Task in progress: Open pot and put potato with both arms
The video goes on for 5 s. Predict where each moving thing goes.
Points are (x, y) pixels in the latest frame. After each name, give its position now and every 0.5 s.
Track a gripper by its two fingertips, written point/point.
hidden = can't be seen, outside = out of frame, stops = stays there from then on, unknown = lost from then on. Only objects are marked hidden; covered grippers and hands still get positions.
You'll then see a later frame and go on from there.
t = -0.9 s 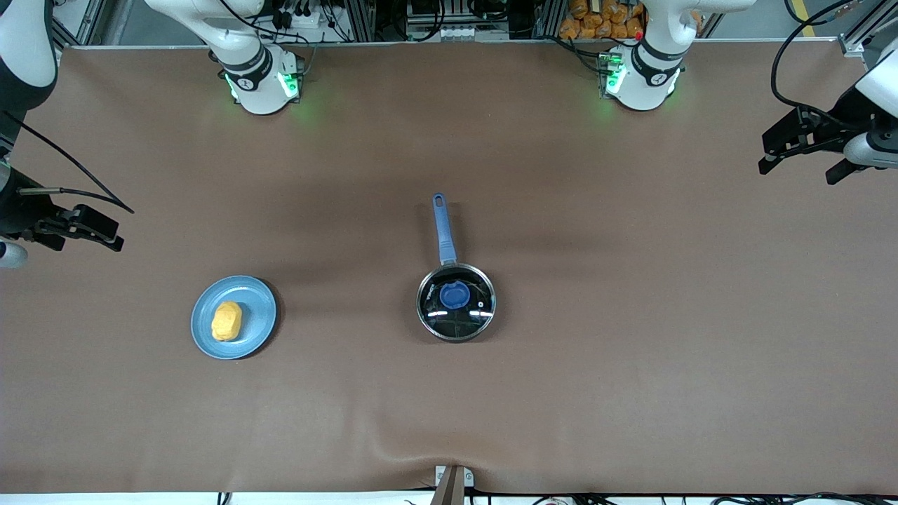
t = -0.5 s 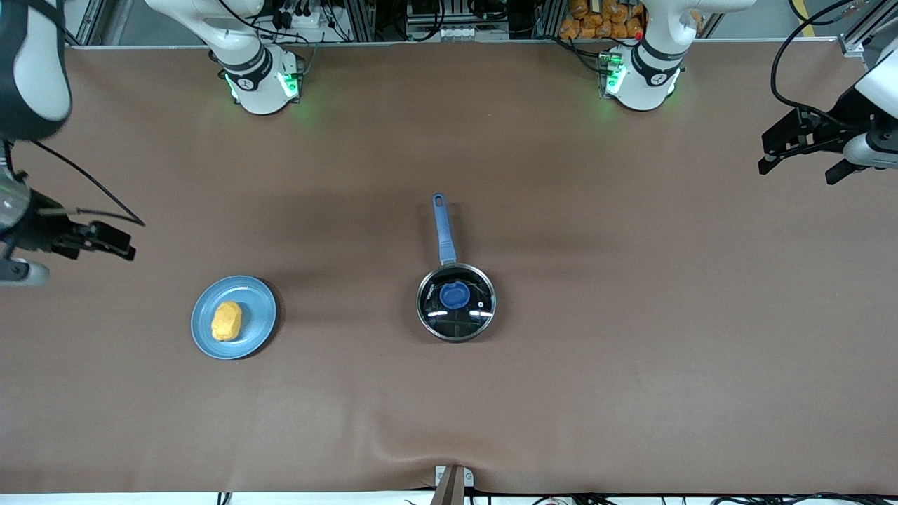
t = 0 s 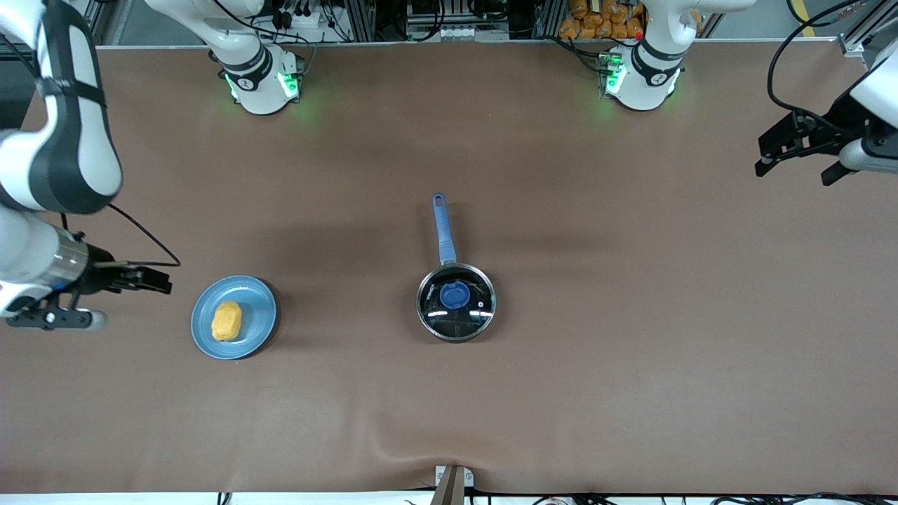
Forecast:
yellow potato: (226, 321) (226, 321) (226, 321) (226, 321) (225, 323) (227, 329) (235, 335) (251, 337) (276, 332) (329, 321) (404, 308)
glass lid with blue knob: (456, 302) (456, 302) (456, 302) (456, 302) (456, 302) (456, 302) (456, 302) (458, 302) (467, 305) (507, 303) (588, 292)
robot's left gripper: (758, 174)/(819, 181) (651, 211)/(704, 213) (548, 240)/(597, 239) (474, 259)/(519, 254) (438, 287)/(479, 278) (429, 298)/(469, 289) (432, 299)/(471, 291) (438, 300)/(466, 294) (442, 302)/(467, 296) (475, 305)/(503, 297) (581, 285)/(608, 280)
robot's right gripper: (124, 289)/(169, 289) (173, 311)/(213, 311) (201, 326)/(237, 325) (209, 327)/(243, 327) (218, 327)/(239, 327) (215, 335)/(237, 334) (225, 343)/(248, 341) (241, 343)/(264, 341) (261, 340)/(284, 338) (322, 326)/(346, 326) (404, 315)/(429, 312)

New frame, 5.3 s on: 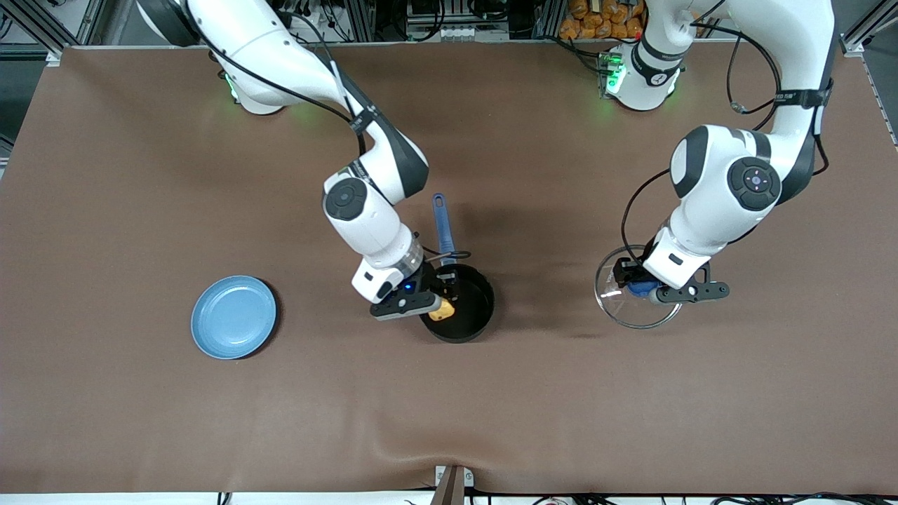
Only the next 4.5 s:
yellow potato: (441, 303) (454, 301) (460, 301) stops
glass lid with blue knob: (640, 288) (639, 297) (630, 305) stops
robot's left gripper: (620, 285)/(647, 282) (624, 292)/(648, 291) (619, 299)/(645, 299) (616, 301)/(654, 301) (652, 287)/(695, 287) (701, 240)/(752, 242) (727, 226)/(784, 227) (734, 224)/(792, 225) (746, 197)/(806, 200) (765, 177)/(826, 179)
robot's right gripper: (430, 309)/(453, 304) (445, 307)/(467, 302) (453, 307)/(474, 303) (448, 310)/(474, 305) (431, 315)/(469, 309) (371, 331)/(414, 331) (211, 319)/(259, 323) (110, 277)/(162, 280) (70, 248)/(122, 251) (66, 245)/(118, 247)

